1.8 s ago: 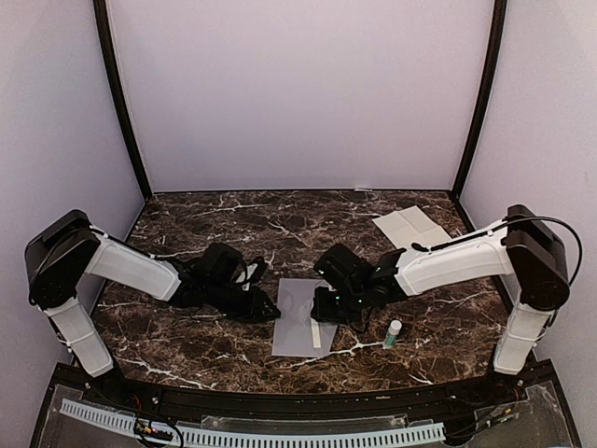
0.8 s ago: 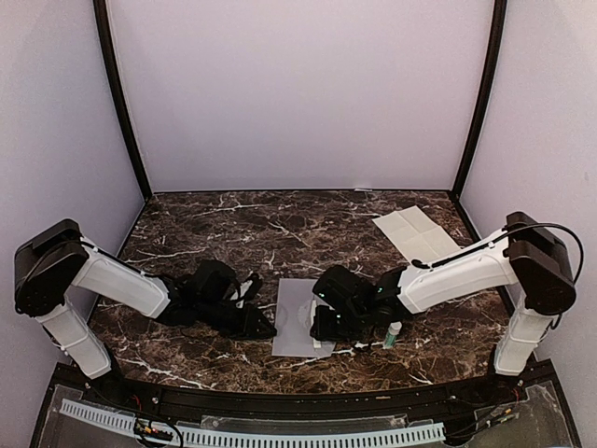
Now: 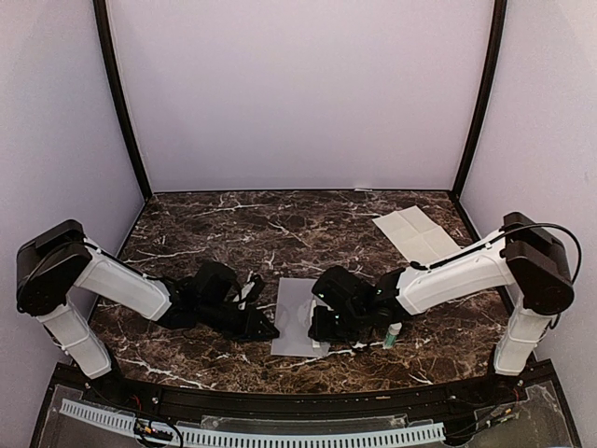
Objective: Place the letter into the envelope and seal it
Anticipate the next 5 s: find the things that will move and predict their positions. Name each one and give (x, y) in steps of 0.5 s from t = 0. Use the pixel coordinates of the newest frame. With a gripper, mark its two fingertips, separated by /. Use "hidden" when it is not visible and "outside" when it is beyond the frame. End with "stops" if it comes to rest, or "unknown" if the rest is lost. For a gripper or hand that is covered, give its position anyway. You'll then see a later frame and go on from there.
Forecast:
robot's left gripper: (272, 336)/(278, 335) (273, 338)/(279, 336) (262, 323)/(272, 322) (264, 334)/(274, 333) (268, 333)/(278, 332) (270, 333)/(279, 332) (261, 318)/(274, 316) (266, 313)/(279, 311) (271, 313)/(283, 310) (273, 312)/(284, 310) (249, 273)/(268, 269)
robot's right gripper: (310, 334)/(320, 335) (306, 333)/(315, 334) (305, 332)/(314, 334) (305, 332)/(314, 334) (304, 333)/(313, 334) (302, 333)/(311, 334) (310, 319)/(323, 321) (314, 313)/(327, 315) (306, 311)/(316, 313) (300, 308)/(309, 309) (310, 267)/(337, 271)

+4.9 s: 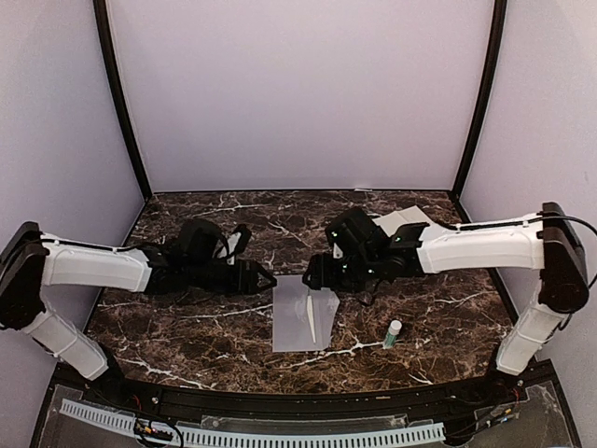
cream letter sheet: (418, 239) (418, 239) (418, 239) (418, 239) (416, 248) (414, 259) (413, 262) (413, 262) (405, 264) (395, 266) (391, 267)
robot's left gripper: (256, 285)/(275, 283) (191, 240)/(211, 235) (161, 231)/(181, 227) (157, 233)/(178, 230) stops
robot's right gripper: (305, 279)/(330, 282) (389, 239)/(418, 244) (422, 241)/(444, 246) (412, 252)/(434, 256) (401, 259)/(422, 263) (387, 280)/(408, 286) (410, 241)/(430, 249) (438, 247)/(453, 255) (433, 249)/(444, 254) (417, 256)/(426, 262) (416, 257)/(422, 262)

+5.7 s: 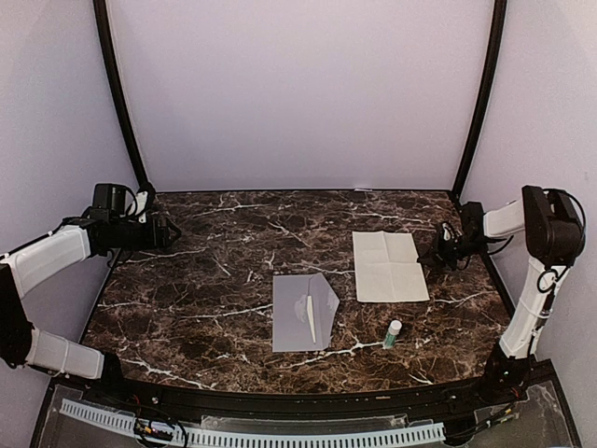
cream letter sheet: (389, 267) (384, 267) (377, 266) (374, 267) (368, 268) (360, 269) (351, 269) (344, 269) (340, 267) stops
robot's left gripper: (159, 237)/(180, 233) (160, 236)/(180, 233) (176, 238)/(194, 234) (205, 244)/(220, 237) (232, 251)/(247, 245) (265, 255)/(278, 249) (296, 261)/(309, 256) (302, 275)/(315, 269) (304, 275)/(316, 269) (301, 266)/(316, 260) (291, 208)/(308, 202)
robot's right gripper: (418, 261)/(418, 261) (425, 234)/(425, 234) (418, 227)/(425, 235) (408, 256)/(418, 264) (393, 255)/(401, 262) (384, 256)/(389, 262) (376, 256)/(381, 262) (369, 256)/(373, 261) (361, 259)/(363, 261) (364, 241)/(364, 241) (371, 225)/(376, 229)

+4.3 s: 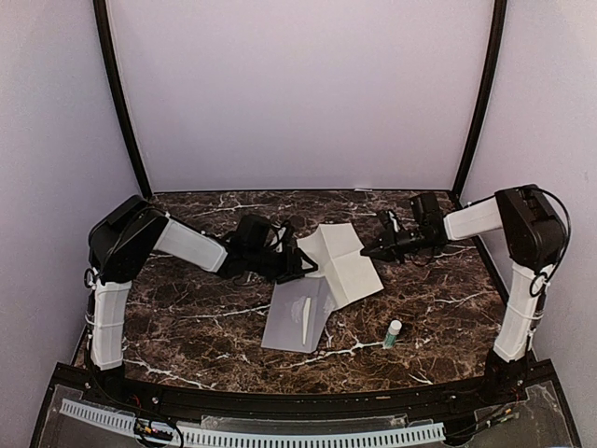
cream letter sheet: (340, 266) (339, 271) (339, 271) (339, 271) (337, 270) (332, 266) (329, 262) (327, 261) (328, 268) (322, 273) (318, 283)
robot's left gripper: (304, 274)/(317, 268) (292, 210)/(308, 205) (293, 247)/(310, 242) (291, 259)/(308, 253) (296, 267)/(312, 260) (300, 268)/(314, 261) (303, 270)/(316, 262) (296, 267)/(309, 258) (280, 257)/(292, 245) (286, 253)/(299, 239) (278, 262)/(294, 249)
robot's right gripper: (362, 253)/(362, 253) (373, 216)/(373, 216) (367, 250)/(380, 259) (363, 252)/(376, 260) (349, 255)/(360, 263) (344, 255)/(349, 262) (339, 259)/(341, 263) (338, 260)/(338, 260) (337, 258)/(337, 258) (315, 258)/(315, 258) (293, 268)/(293, 268)

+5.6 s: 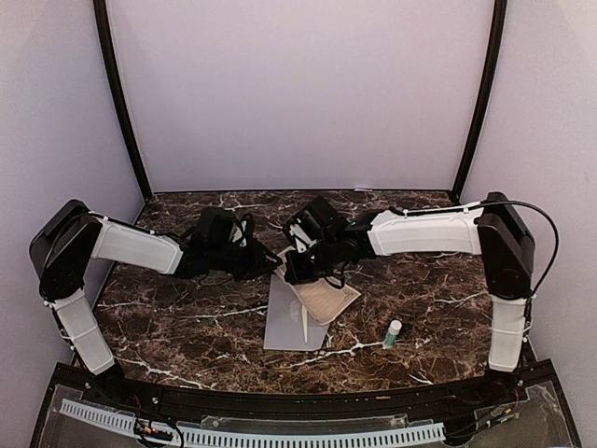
cream letter sheet: (316, 285) (312, 283) (300, 268) (289, 254) (282, 243) (283, 233) (287, 225) (291, 231) (295, 264) (292, 274) (289, 283)
robot's left gripper: (276, 266)/(281, 262) (278, 267)/(278, 266) (275, 240)/(276, 240) (263, 231)/(263, 231) (242, 211)/(242, 211) (232, 197)/(232, 197) (225, 202)/(214, 205) (195, 160)/(188, 163) (248, 181)/(252, 183) (287, 230)/(288, 239) (285, 254)/(285, 262)
robot's right gripper: (286, 279)/(286, 279) (277, 287)/(287, 285) (293, 264)/(318, 261) (330, 252)/(348, 256) (321, 251)/(325, 248) (308, 261)/(307, 260) (315, 249)/(315, 249) (334, 248)/(334, 248) (333, 259)/(333, 259) (324, 265)/(324, 265) (320, 270)/(320, 270)

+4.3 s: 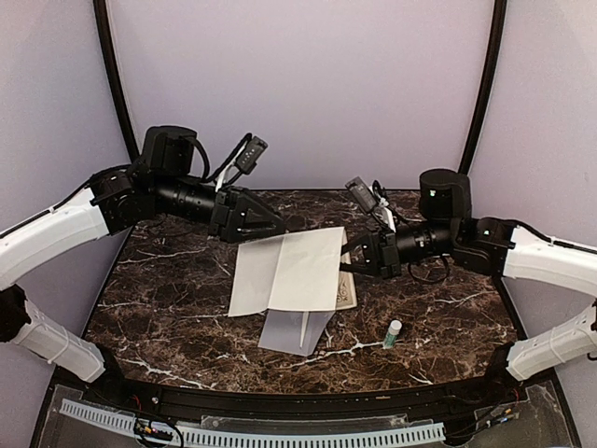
cream letter sheet: (293, 271) (290, 280) (285, 290) (284, 292) (287, 269) (292, 264) (291, 269) (304, 259) (309, 262) (310, 267) (310, 273)
robot's left gripper: (282, 220)/(284, 228) (287, 243)/(287, 253) (282, 265)/(281, 269) (278, 273)/(278, 273) (273, 247)/(273, 248) (279, 245)/(279, 245) (280, 255)/(278, 258) (279, 259)/(275, 266) (272, 269)/(272, 270) (275, 263)/(270, 271) (280, 264)/(277, 268)
robot's right gripper: (327, 262)/(327, 262) (320, 271)/(320, 271) (316, 273)/(316, 272) (316, 274)/(316, 271) (358, 234)/(351, 225) (330, 262)/(325, 254) (316, 253)/(316, 253) (331, 242)/(331, 242) (338, 242)/(338, 242) (339, 252)/(339, 252) (338, 253)/(338, 253)

